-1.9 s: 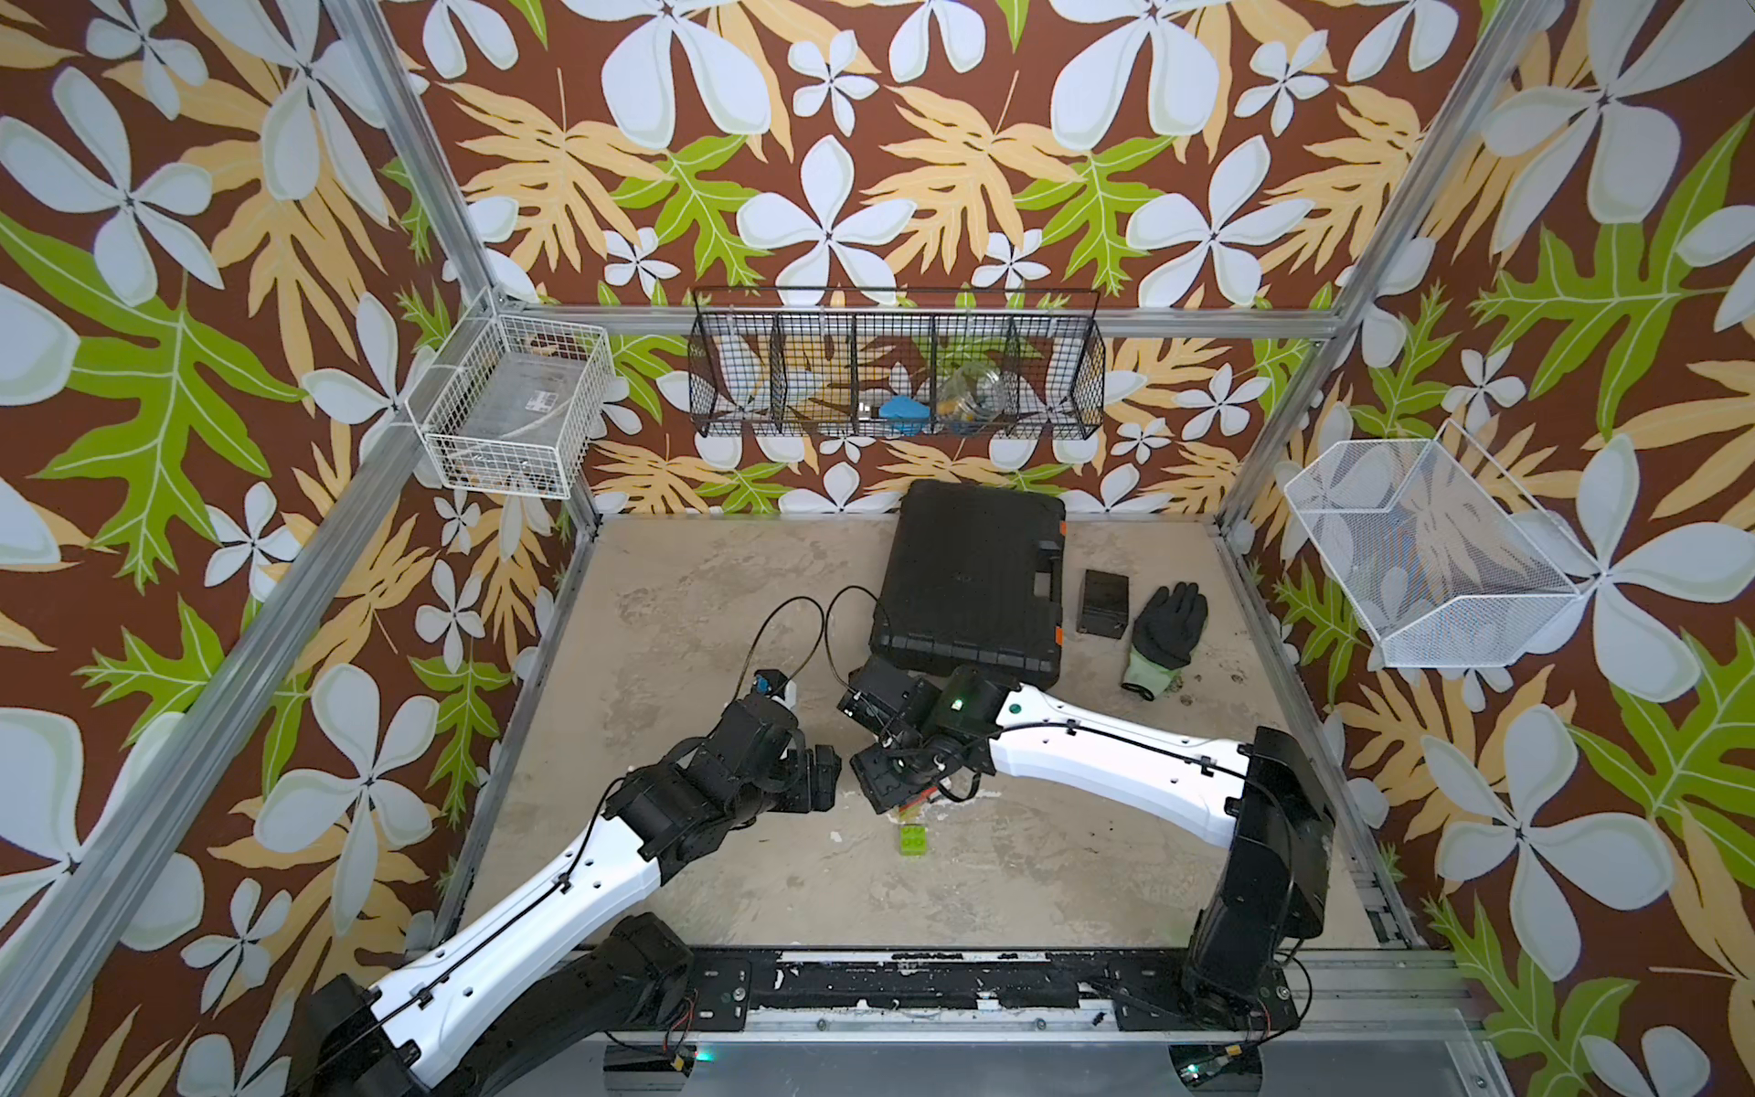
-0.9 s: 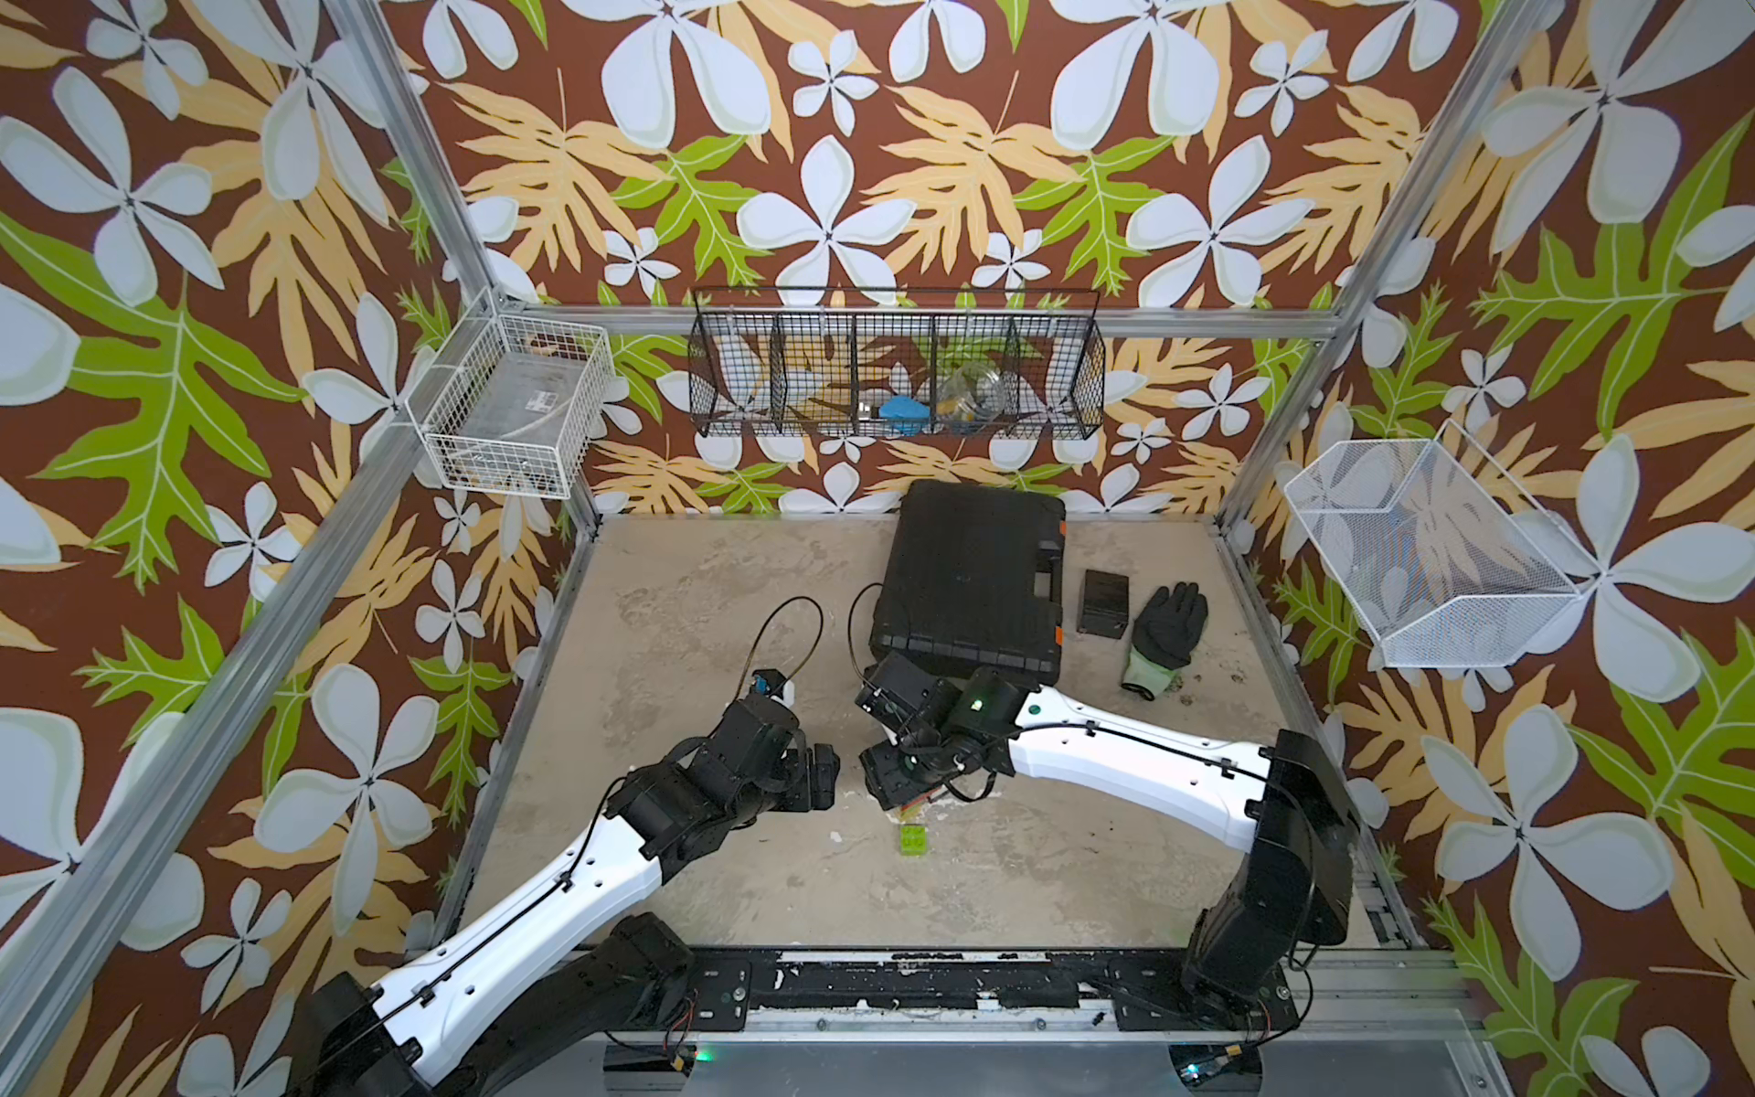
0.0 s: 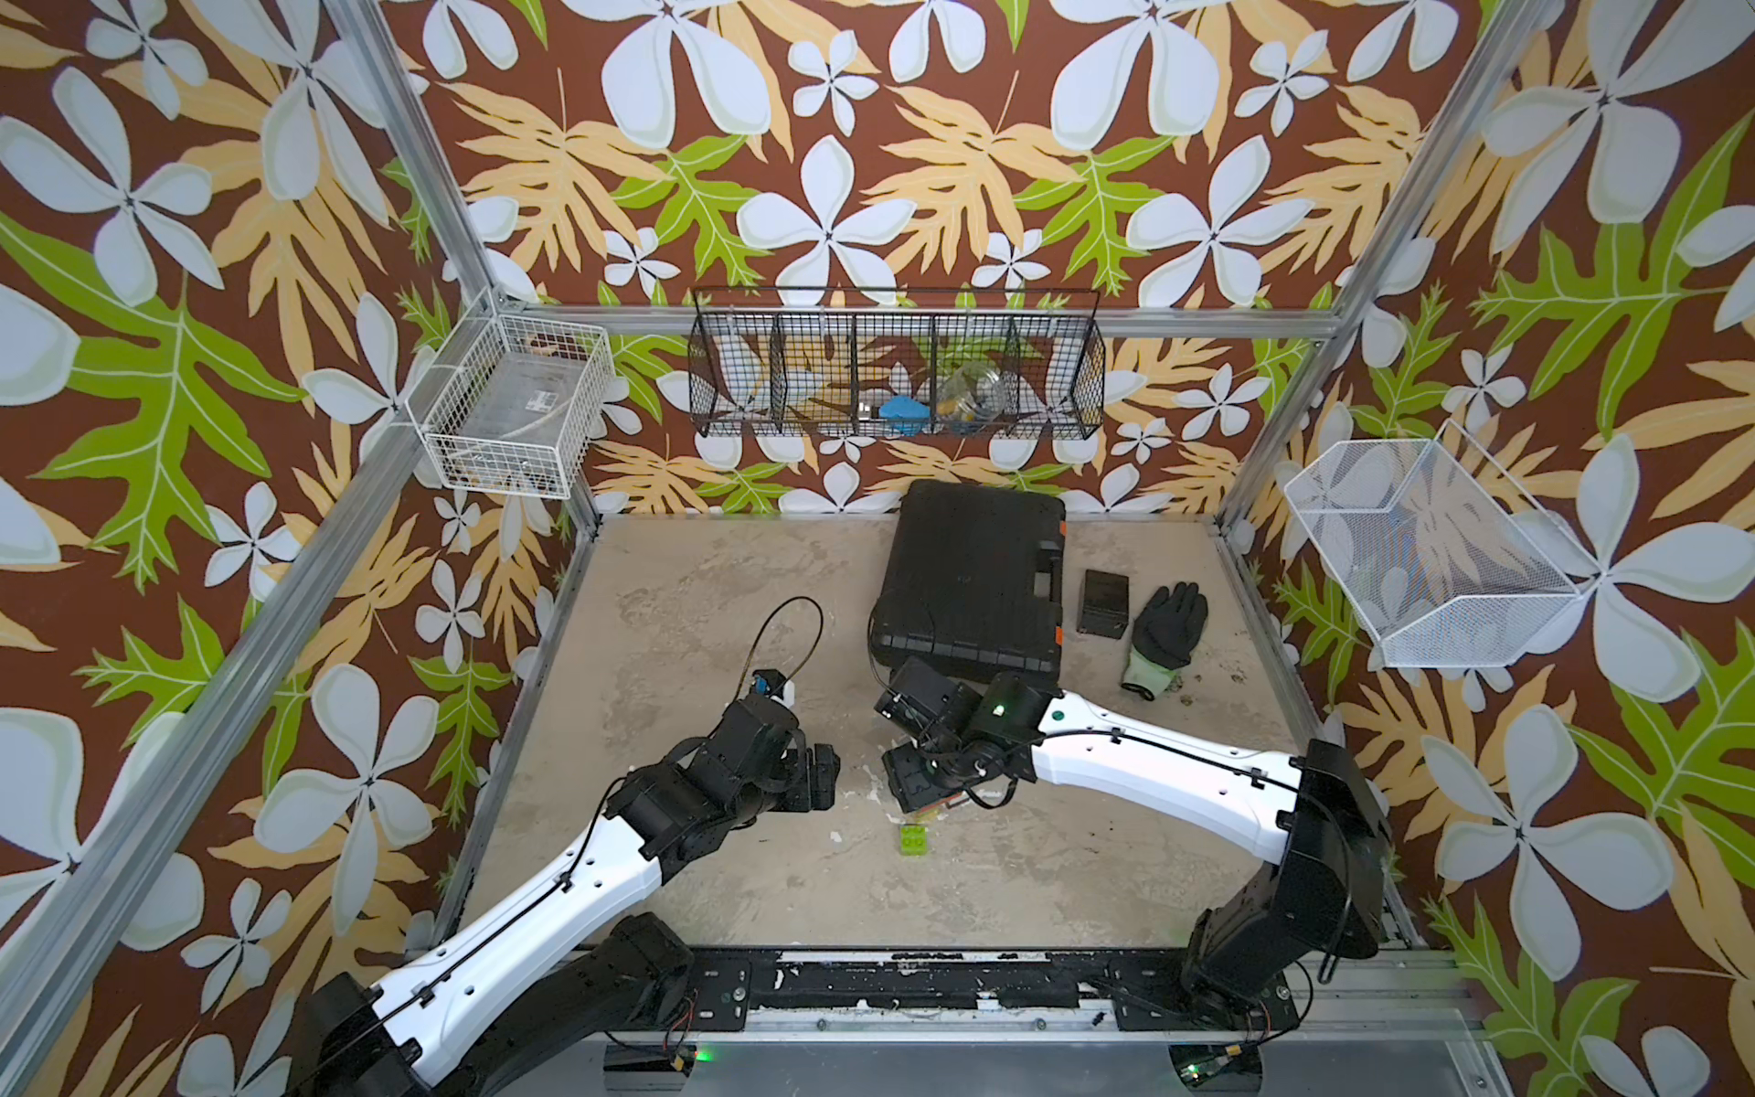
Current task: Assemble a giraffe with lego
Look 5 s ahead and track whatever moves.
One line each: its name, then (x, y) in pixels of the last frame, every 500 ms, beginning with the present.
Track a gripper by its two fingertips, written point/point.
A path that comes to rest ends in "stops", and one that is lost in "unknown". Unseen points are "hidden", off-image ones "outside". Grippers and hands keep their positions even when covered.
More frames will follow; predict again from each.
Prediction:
robot's right gripper: (897, 789)/(943, 771) (895, 789)/(940, 774) (892, 789)/(936, 773) (886, 790)/(929, 772) (888, 790)/(931, 771) (892, 790)/(936, 770) (907, 769)/(952, 750) (994, 846)/(1041, 840) (990, 879)/(1037, 877) stops

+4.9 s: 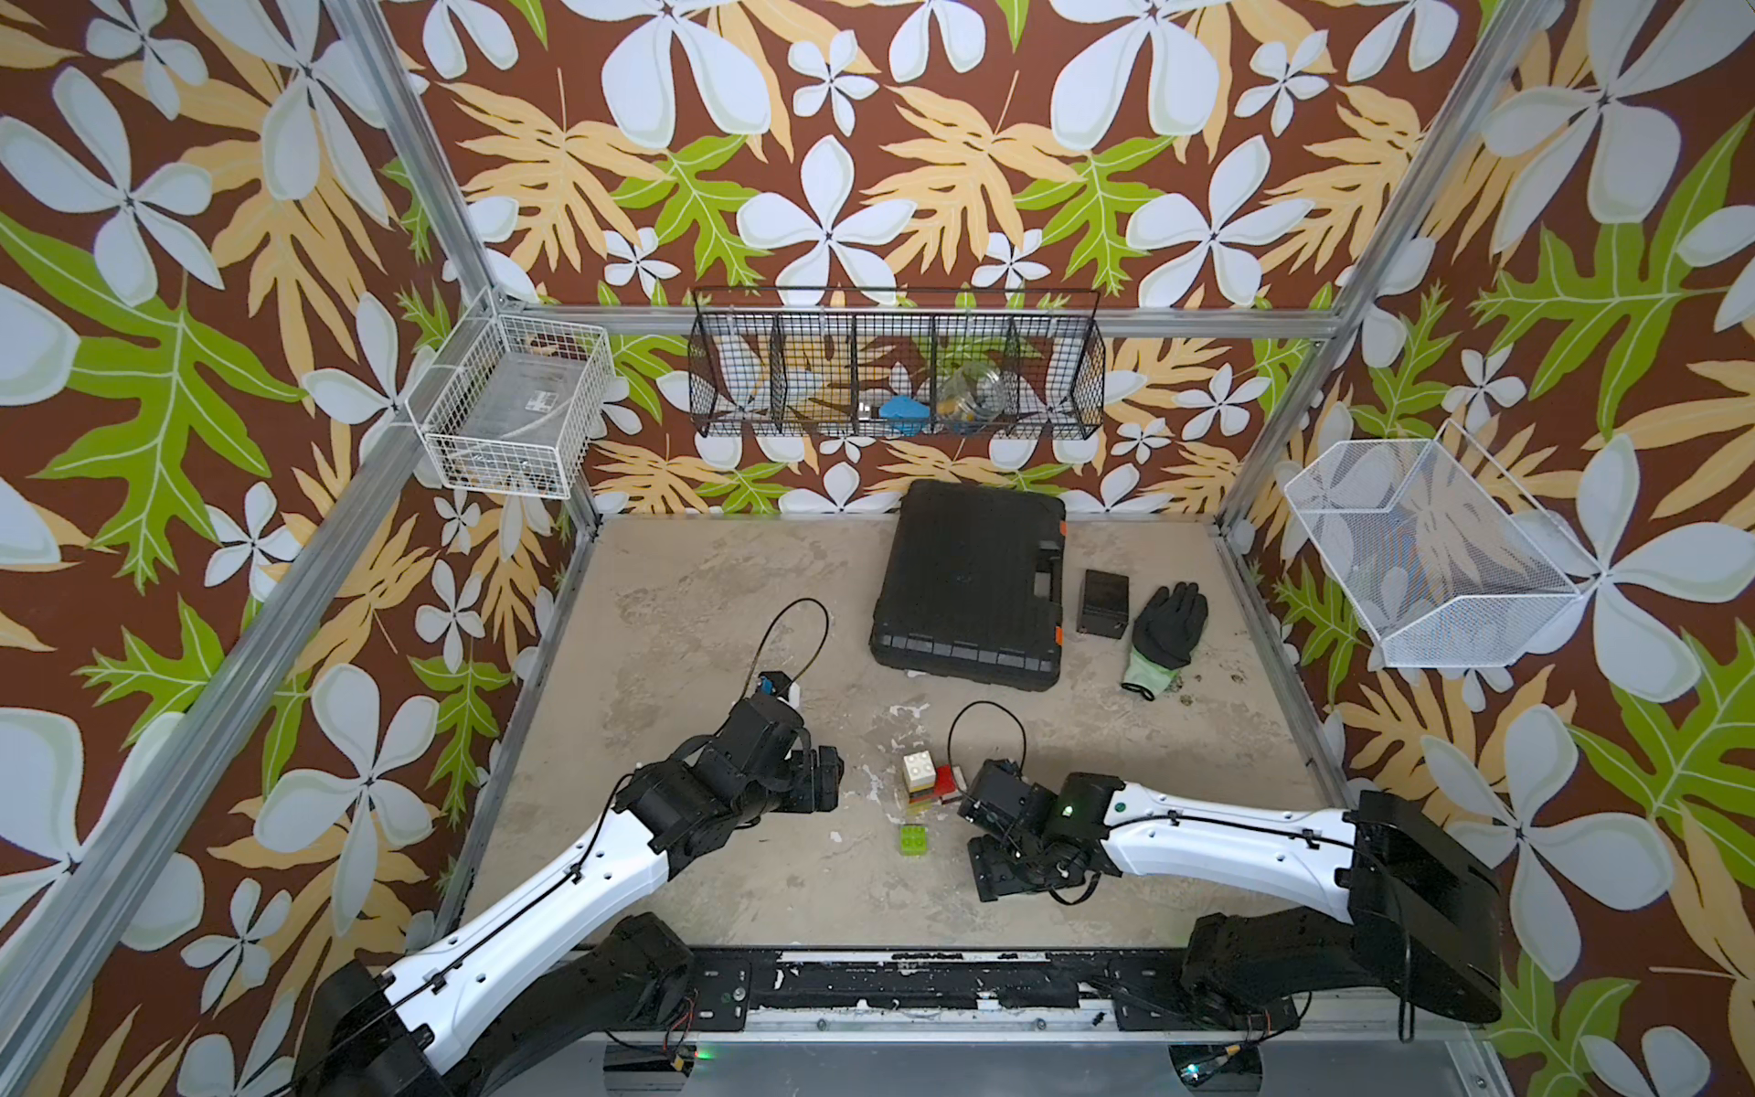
robot's right gripper: (980, 878)/(1037, 869) (989, 883)/(1039, 876) (982, 870)/(1030, 864) (909, 758)/(959, 747) (896, 767)/(944, 753) (884, 769)/(931, 754) stops

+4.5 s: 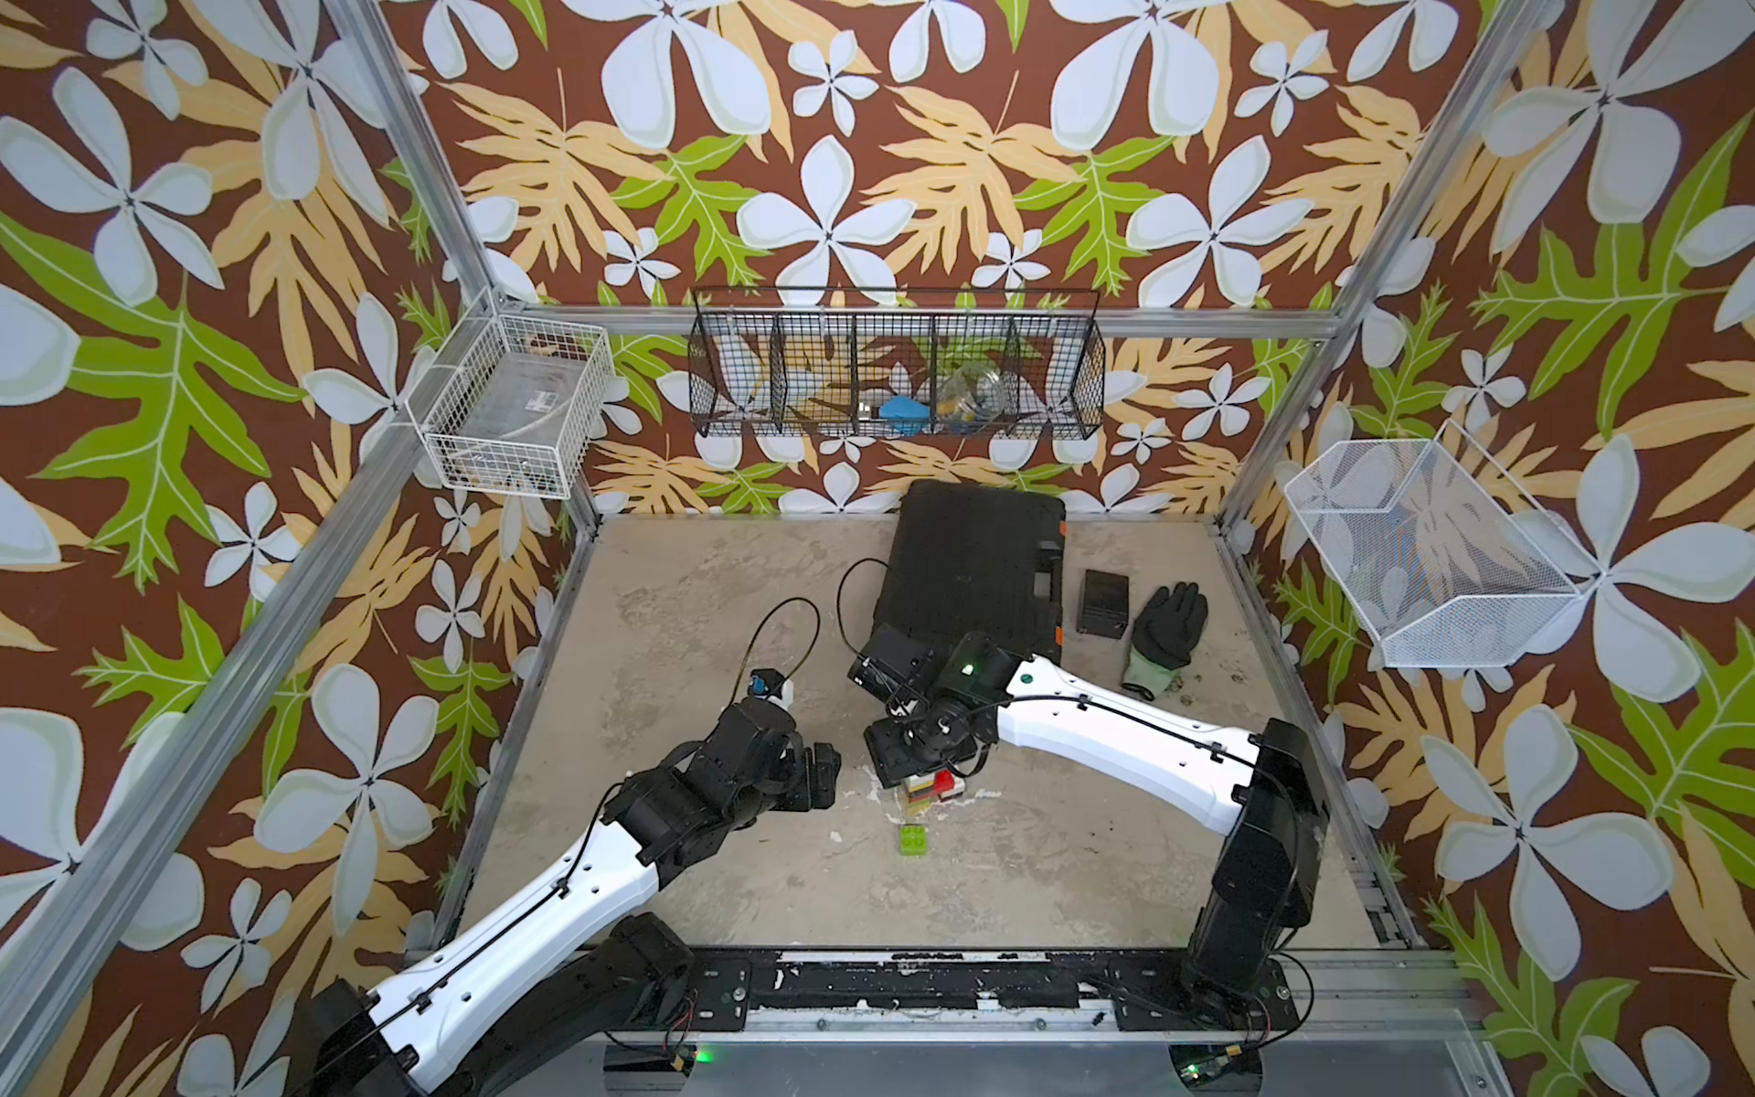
robot's left gripper: (777, 760)/(839, 760) (778, 759)/(839, 760) (778, 759)/(840, 760) (779, 759)/(840, 760) (779, 759)/(840, 760) (779, 760)/(841, 761) (777, 765)/(839, 763) (832, 854)/(899, 856) (892, 841)/(957, 837) (889, 828)/(950, 824) (897, 823)/(959, 821)
robot's right gripper: (880, 769)/(926, 753) (885, 776)/(931, 759) (881, 773)/(927, 756) (884, 779)/(930, 762) (883, 773)/(928, 757) (888, 767)/(942, 750) (904, 749)/(963, 734) (976, 713)/(1037, 709) (1013, 724)/(1066, 723) stops

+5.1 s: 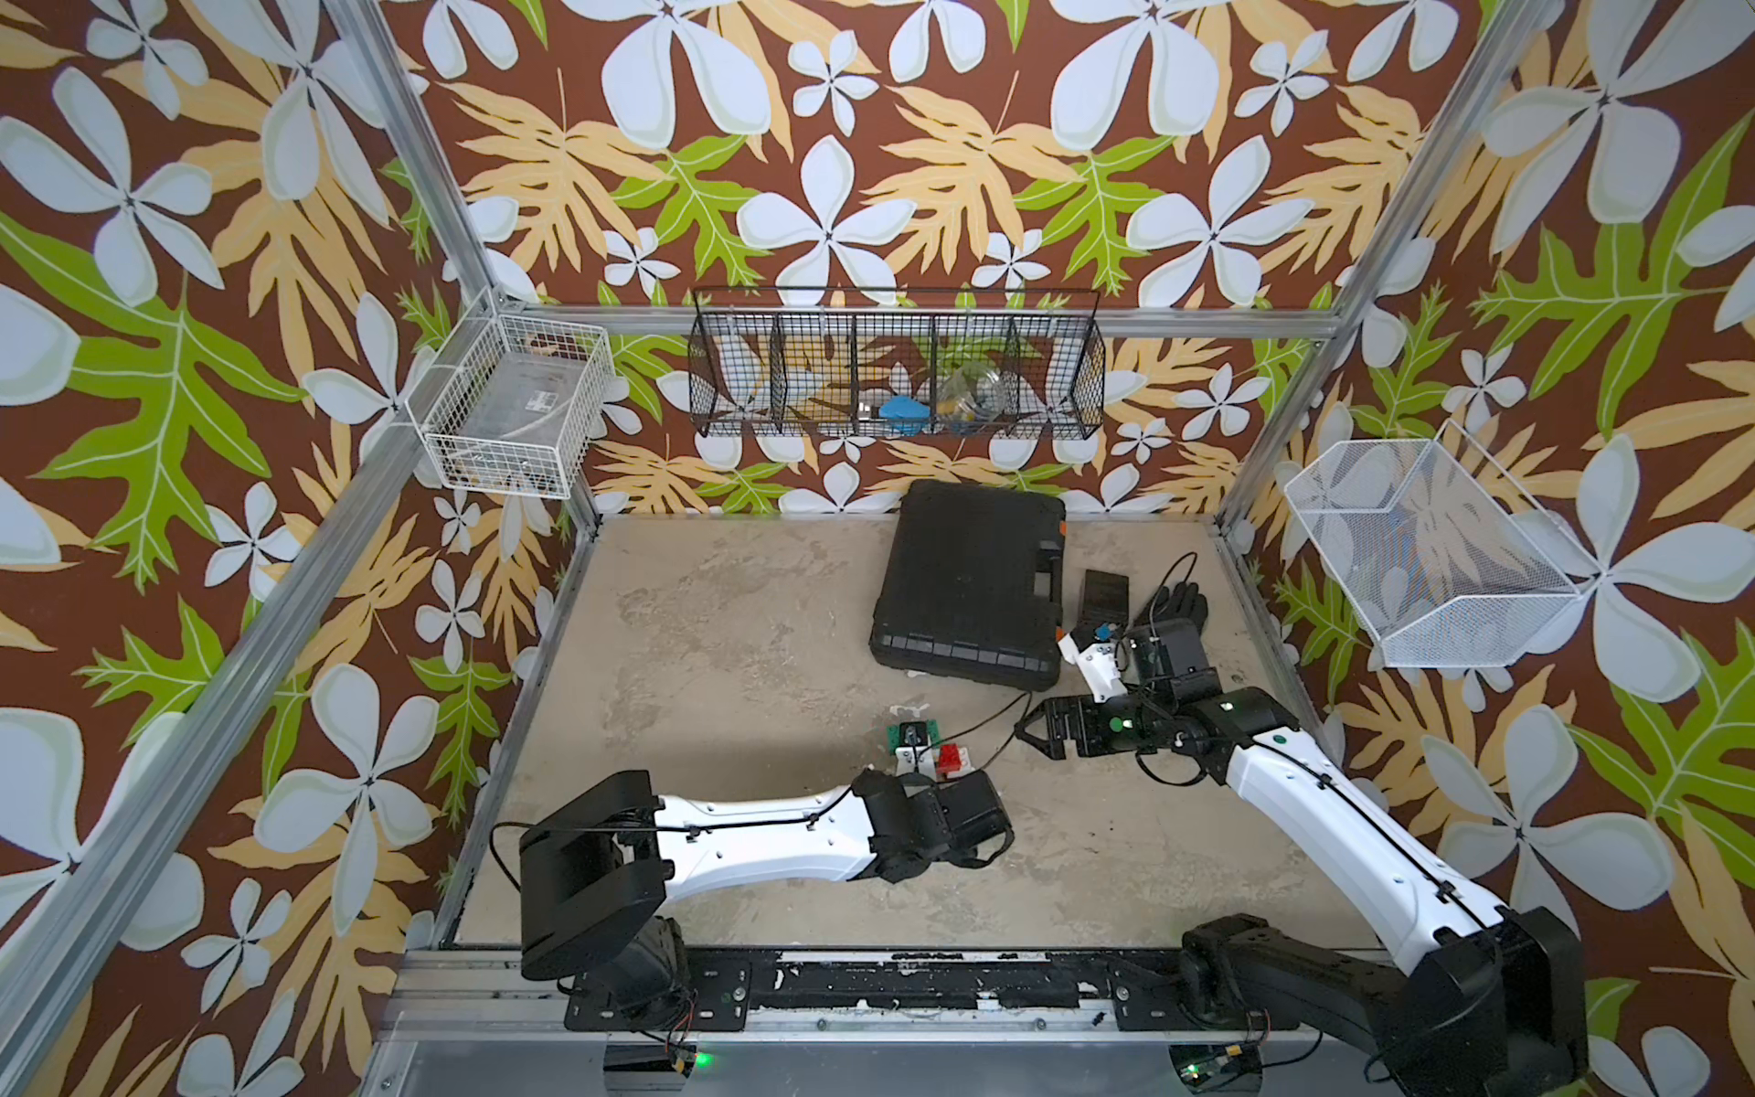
robot's left gripper: (897, 821)/(959, 820) (887, 841)/(948, 841) (889, 843)/(946, 840) (902, 844)/(947, 844) (905, 843)/(941, 843) (905, 839)/(933, 838) (919, 833)/(944, 832) (934, 780)/(964, 777) (919, 724)/(946, 721) stops

